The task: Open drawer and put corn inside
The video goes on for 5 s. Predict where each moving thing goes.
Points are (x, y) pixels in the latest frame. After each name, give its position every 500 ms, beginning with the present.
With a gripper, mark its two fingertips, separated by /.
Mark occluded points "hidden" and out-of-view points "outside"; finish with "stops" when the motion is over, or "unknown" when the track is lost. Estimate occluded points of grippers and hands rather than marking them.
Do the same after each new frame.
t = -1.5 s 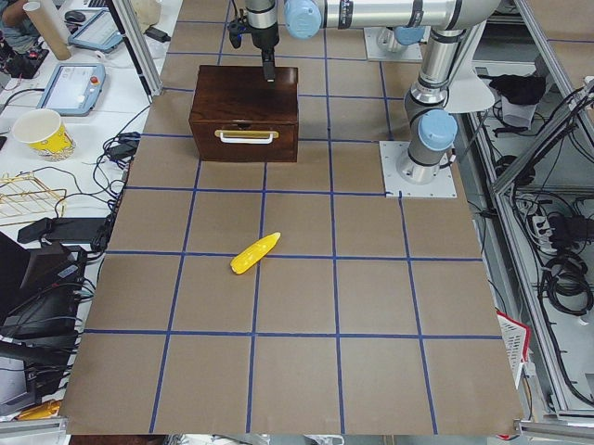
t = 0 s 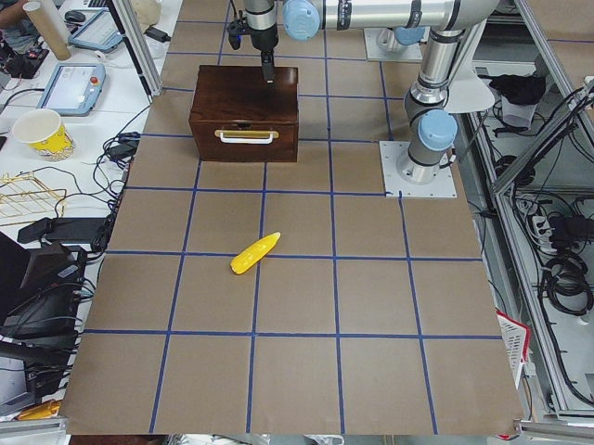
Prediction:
robot's left gripper: (271, 88)/(271, 69) (270, 88)/(270, 69) (271, 87)/(270, 69) (270, 88)/(270, 69) (267, 92)/(267, 73) (261, 113)/(258, 92) (248, 135)/(249, 112) (243, 155)/(247, 130) (243, 162)/(247, 137) (240, 163)/(244, 138) (236, 164)/(240, 139)

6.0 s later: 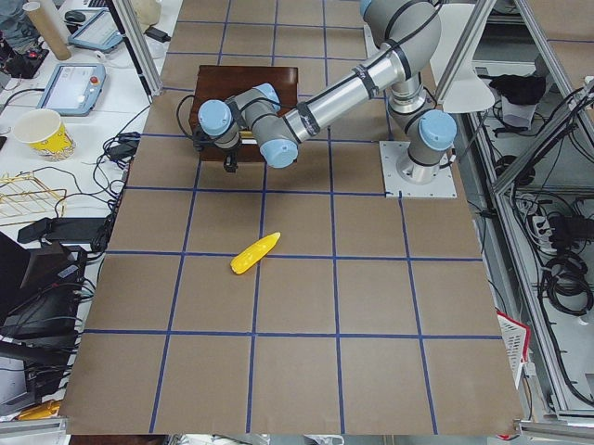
wooden drawer with white handle: (245, 119) (245, 119) (245, 120) (245, 121) (245, 122) (244, 124) (244, 127) (244, 129) (244, 132) (243, 136) (243, 139)
robot's left gripper: (235, 166)/(238, 141) (236, 167)/(239, 142) (237, 168)/(240, 143) (235, 169)/(238, 144) (233, 170)/(238, 145) (231, 172)/(237, 147) (228, 173)/(234, 149) (228, 176)/(234, 152) (228, 181)/(235, 157) (228, 187)/(236, 163) (225, 190)/(234, 165)

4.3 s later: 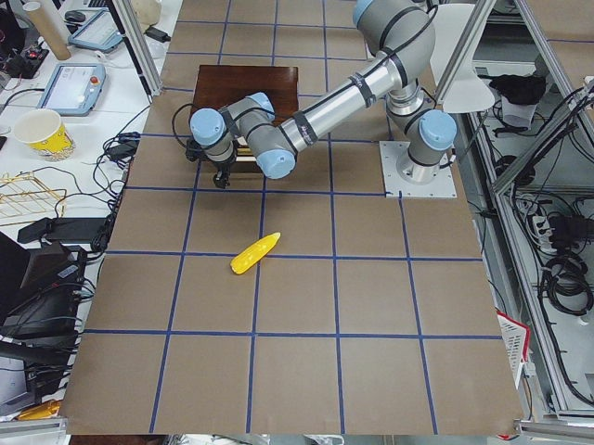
wooden drawer with white handle: (243, 134) (243, 138) (243, 141) (243, 144) (243, 147) stops
robot's left gripper: (227, 184)/(236, 160) (226, 190)/(235, 165) (224, 191)/(233, 167) (220, 194)/(231, 170) (220, 199)/(231, 175) (221, 201)/(232, 177) (225, 192)/(234, 166) (229, 204)/(232, 176) (236, 224)/(230, 198) (244, 248)/(235, 224) (251, 260)/(241, 237)

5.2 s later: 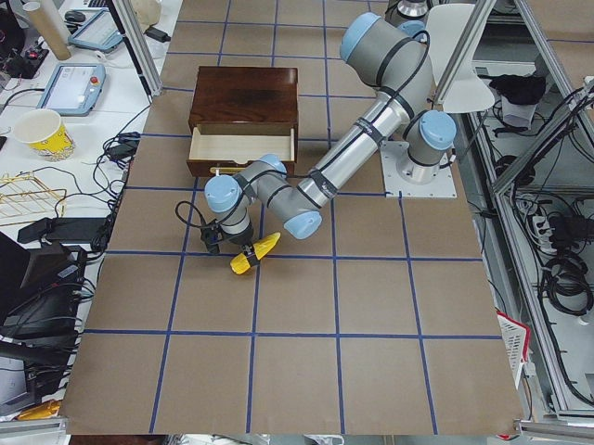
yellow corn cob: (254, 253) (254, 253) (254, 253) (254, 254) (252, 252) (238, 227) (225, 200) (223, 161) (225, 141) (232, 143) (238, 145)
robot's left gripper: (254, 263)/(243, 240) (256, 266)/(245, 244) (257, 267)/(245, 246) (255, 263)/(248, 251) (247, 257)/(244, 251) (229, 236)/(227, 230) (221, 197)/(220, 191) (216, 160)/(216, 154) (220, 143)/(221, 138) (228, 145)/(229, 140) (234, 150)/(235, 145)

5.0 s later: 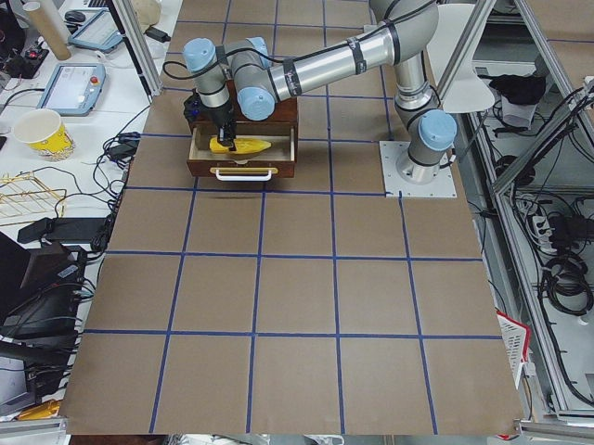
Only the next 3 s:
robot's left gripper: (234, 150)/(235, 145) (232, 155)/(235, 144) (230, 153)/(234, 133) (228, 138)/(232, 118) (235, 117)/(239, 97) (245, 88)/(249, 68) (255, 81)/(259, 61)

